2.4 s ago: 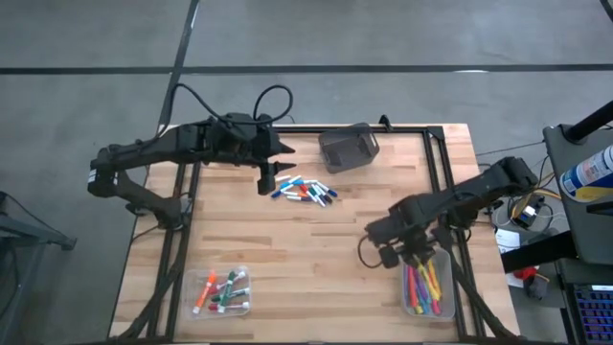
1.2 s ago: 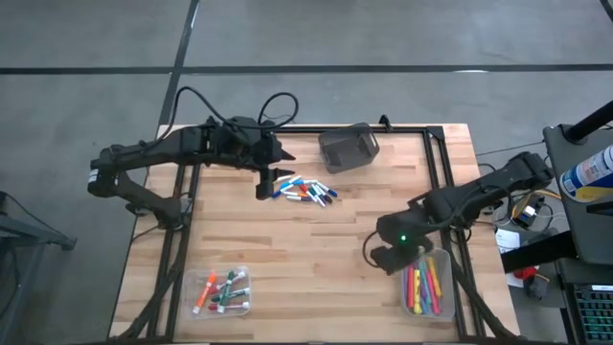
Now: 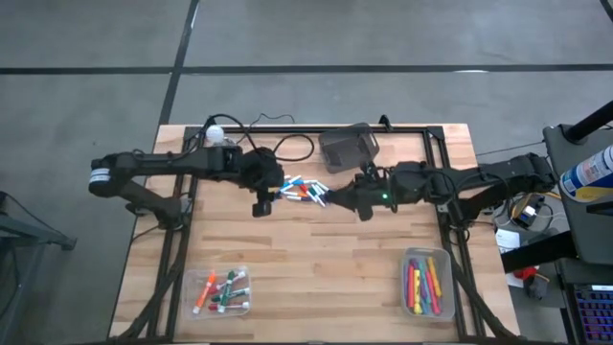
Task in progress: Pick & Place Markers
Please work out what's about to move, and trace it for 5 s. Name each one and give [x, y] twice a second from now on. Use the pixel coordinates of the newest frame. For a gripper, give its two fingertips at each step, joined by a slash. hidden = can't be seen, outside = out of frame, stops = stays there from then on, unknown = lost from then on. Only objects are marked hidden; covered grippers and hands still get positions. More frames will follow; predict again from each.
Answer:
dark blue capped marker: [282, 191] [282, 191] [282, 191] [282, 191] [283, 191] [283, 195] [279, 197] [278, 189] [274, 172] [278, 164] [285, 160]
robot's left gripper: [282, 186]/[282, 196] [280, 185]/[282, 194] [277, 190]/[279, 197] [277, 192]/[280, 199] [278, 194]/[279, 196] [277, 196]/[277, 197] [273, 198]/[273, 199] [272, 192]/[272, 193] [268, 178]/[268, 179] [265, 150]/[265, 151] [262, 157]/[262, 158]
robot's right gripper: [325, 198]/[325, 196] [323, 186]/[324, 184] [323, 187]/[324, 185] [323, 184]/[324, 182] [323, 177]/[323, 175] [323, 174]/[323, 172] [323, 169]/[324, 167] [324, 163]/[324, 161] [325, 157]/[326, 156] stops

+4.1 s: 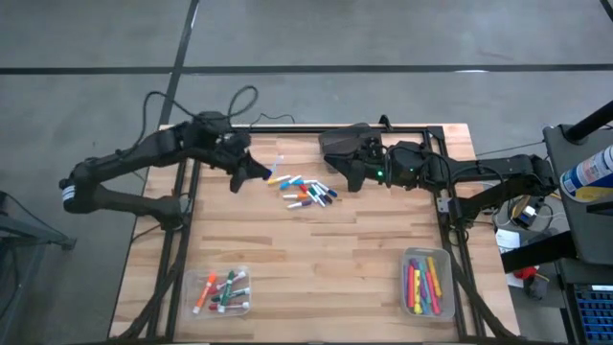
dark blue capped marker: [273, 168] [280, 163] [286, 159] [305, 151] [329, 143] [335, 142] [340, 156] stops
robot's left gripper: [268, 172]/[268, 173] [264, 148]/[264, 150] [263, 160]/[263, 161] [303, 158]/[303, 159] [333, 142]/[333, 143] [334, 148]/[335, 149] [332, 140]/[337, 142] [325, 125]/[329, 127] [299, 120]/[301, 124] [274, 129]/[275, 134] [272, 131]/[272, 135]
robot's right gripper: [325, 157]/[326, 155] [325, 156]/[326, 155] [325, 157]/[326, 155] [327, 146]/[328, 144] [328, 143]/[329, 141] [329, 143]/[330, 141] [328, 145]/[329, 143] [336, 167]/[337, 164] [334, 171]/[336, 169] [323, 197]/[325, 194] [327, 196]/[332, 191]

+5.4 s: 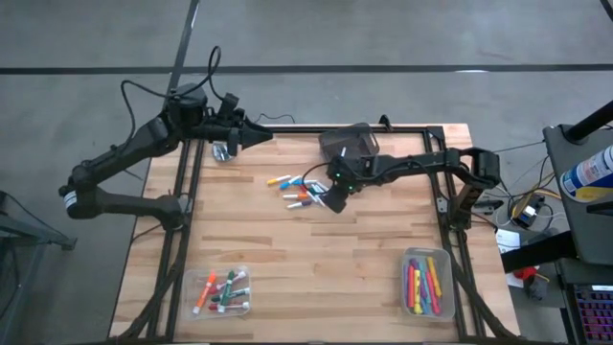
dark blue capped marker: [327, 189] [327, 189] [327, 189] [324, 189] [318, 187] [316, 180] [327, 155] [347, 145] [350, 153] stops
robot's left gripper: [272, 131]/[272, 135] [272, 131]/[272, 135] [272, 131]/[272, 135] [272, 131]/[272, 135] [272, 130]/[272, 134] [272, 130]/[272, 134] [272, 131]/[272, 135] [273, 137]/[274, 141] [273, 132]/[274, 136] [277, 157]/[280, 161] [275, 159]/[279, 164]
robot's right gripper: [331, 192]/[335, 187] [331, 195]/[334, 191] [331, 196]/[334, 191] [327, 199]/[330, 195] [325, 195]/[326, 194] [317, 188]/[317, 188] [333, 161]/[333, 161] [351, 150]/[351, 149] [348, 154]/[353, 152] [341, 143]/[346, 140] [345, 127]/[348, 124]

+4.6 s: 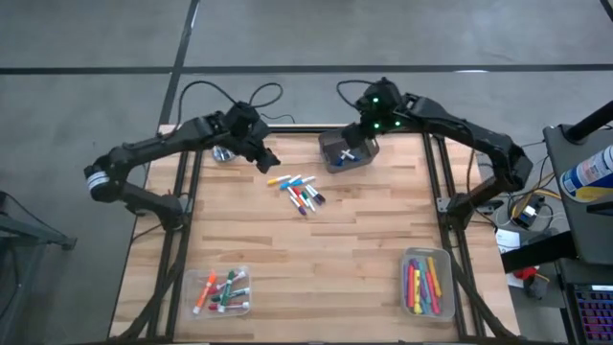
yellow capped marker: [279, 179] [279, 179] [279, 179] [283, 174] [289, 165] [302, 153] [334, 133] [335, 148] [335, 155] stops
robot's left gripper: [276, 157]/[280, 161] [275, 162]/[279, 167] [275, 172]/[279, 178] [275, 177]/[279, 183] [277, 179]/[278, 180] [303, 156]/[304, 157] [335, 133]/[336, 134] [337, 148]/[338, 149] [333, 138]/[337, 142] [295, 155]/[299, 159] [284, 174]/[289, 178]
robot's right gripper: [342, 138]/[347, 136] [345, 126]/[349, 124] [346, 124]/[349, 122] [344, 123]/[347, 121] [344, 123]/[347, 121] [341, 116]/[343, 114] [346, 99]/[347, 97] stops

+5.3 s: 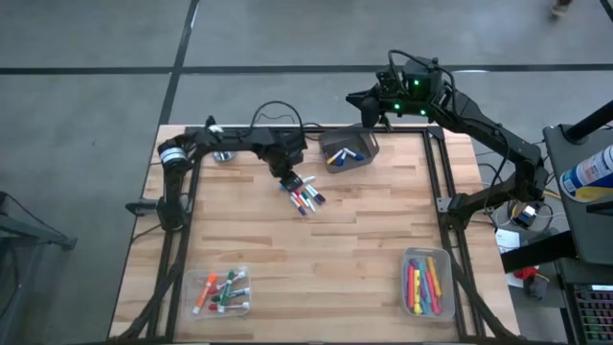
light blue capped marker: [290, 182] [289, 182] [289, 183] [290, 182] [308, 165] [323, 151] [326, 152] stops
robot's left gripper: [287, 179]/[291, 184] [278, 174]/[283, 180] [288, 179]/[292, 184] [284, 181]/[288, 186] [288, 176]/[289, 177] [326, 150]/[327, 151] [334, 150]/[335, 150] [330, 139]/[334, 141] [325, 144]/[328, 147] [305, 159]/[309, 163] [298, 174]/[302, 179]

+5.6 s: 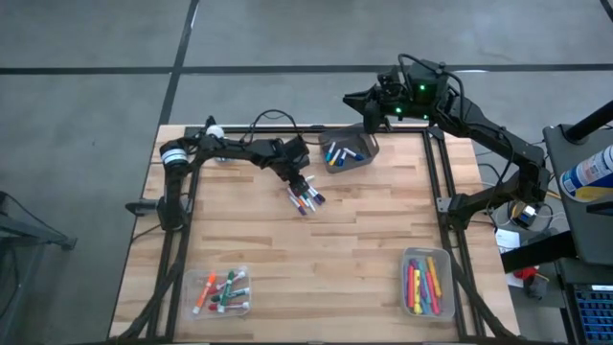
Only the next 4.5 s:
light blue capped marker: [303, 181] [305, 175] [319, 146] [342, 150] [356, 156] [358, 154] [358, 154] hidden hidden [358, 154]
robot's left gripper: [299, 179]/[303, 185] [301, 181]/[302, 182] [314, 155]/[315, 155] [331, 136]/[332, 137] [333, 144]/[333, 144] [323, 130]/[323, 130] [294, 117]/[294, 117] [265, 104]/[265, 105] [256, 107]/[256, 107] [256, 107]/[256, 108]
robot's right gripper: [344, 100]/[345, 98] [343, 100]/[345, 98] [343, 100]/[345, 98] [343, 99]/[345, 97] [343, 99]/[345, 98] [339, 108]/[341, 106] [318, 143]/[319, 142] [313, 172]/[315, 170] [319, 193]/[321, 192] [321, 202]/[322, 201]

